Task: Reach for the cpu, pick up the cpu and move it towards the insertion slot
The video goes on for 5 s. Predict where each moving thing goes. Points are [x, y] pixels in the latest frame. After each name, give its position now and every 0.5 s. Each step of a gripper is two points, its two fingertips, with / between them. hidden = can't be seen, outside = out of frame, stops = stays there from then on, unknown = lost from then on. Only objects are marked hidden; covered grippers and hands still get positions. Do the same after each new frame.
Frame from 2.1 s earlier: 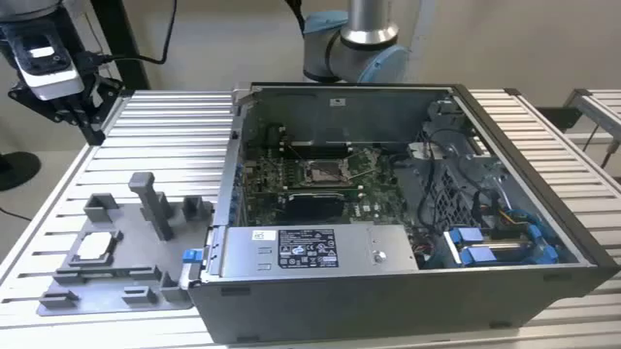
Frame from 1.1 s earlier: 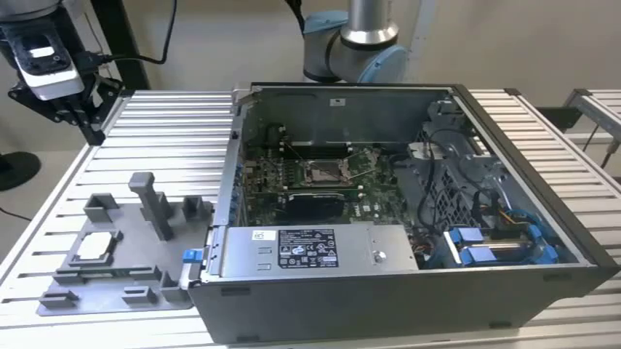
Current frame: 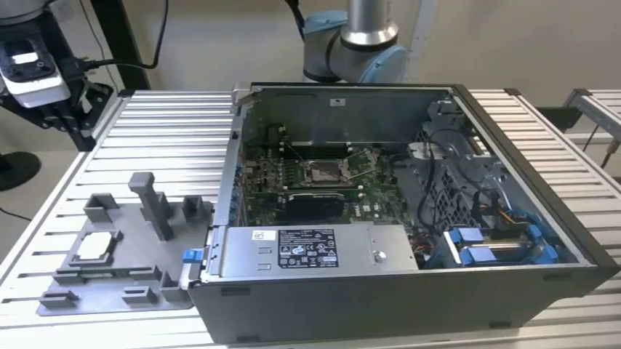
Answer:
gripper: [87, 142]/[87, 142] [80, 149]/[80, 149] [74, 156]/[74, 156] [67, 160]/[67, 160] [62, 162]/[62, 162] [62, 162]/[62, 162] [62, 162]/[62, 162] [93, 155]/[19, 155] stops

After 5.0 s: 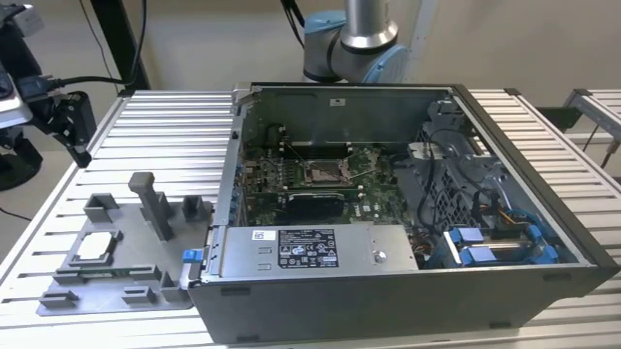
gripper: [93, 155]/[19, 156] [94, 156]/[20, 157] [95, 158]/[22, 159] [96, 160]/[23, 161] [97, 162]/[24, 162] [98, 164]/[26, 164] [98, 165]/[27, 166] [99, 166]/[27, 167] stops

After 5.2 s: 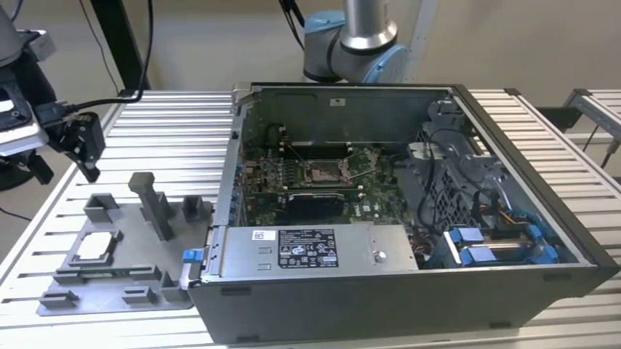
gripper: [101, 170]/[30, 171] [101, 172]/[32, 172] [102, 173]/[33, 174] [103, 174]/[33, 175] [104, 175]/[35, 177] [104, 177]/[35, 178] [105, 178]/[36, 179] [105, 179]/[37, 180] stops

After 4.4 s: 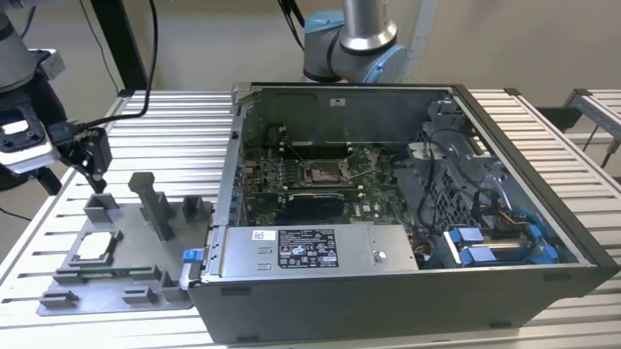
gripper: [106, 181]/[39, 182] [107, 183]/[40, 184] [108, 184]/[41, 185] [108, 186]/[41, 188] [107, 189]/[41, 190] [106, 191]/[40, 193] [105, 193]/[38, 195] stops

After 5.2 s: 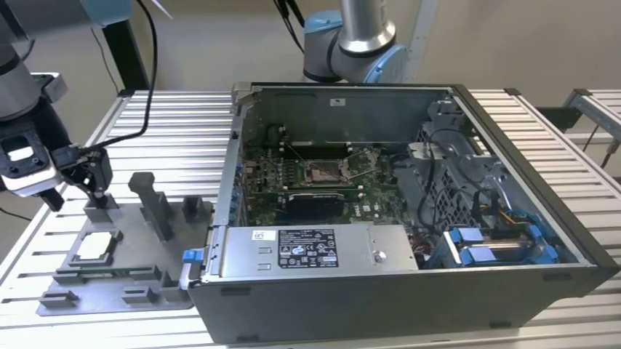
gripper: [106, 197]/[41, 199] [107, 199]/[42, 200] [107, 200]/[43, 202] [108, 202]/[43, 204] [108, 202]/[43, 204] [107, 202]/[43, 204] [107, 202]/[43, 204] [108, 203]/[44, 204] [108, 205]/[44, 207] [108, 208]/[45, 210] [109, 211]/[46, 213]

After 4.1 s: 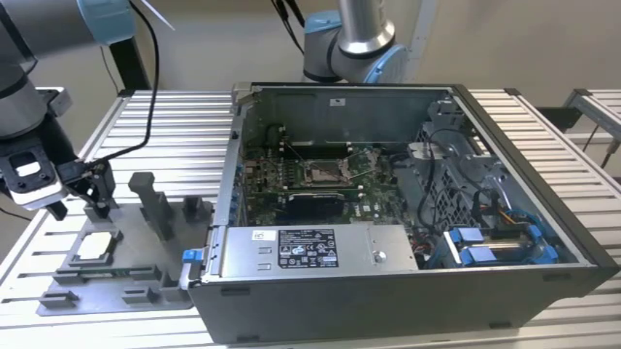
gripper: [108, 206]/[44, 208] [108, 209]/[45, 211] [109, 212]/[46, 214] [109, 215]/[47, 216] [109, 217]/[47, 219] [110, 220]/[48, 222] [110, 221]/[48, 223] stops

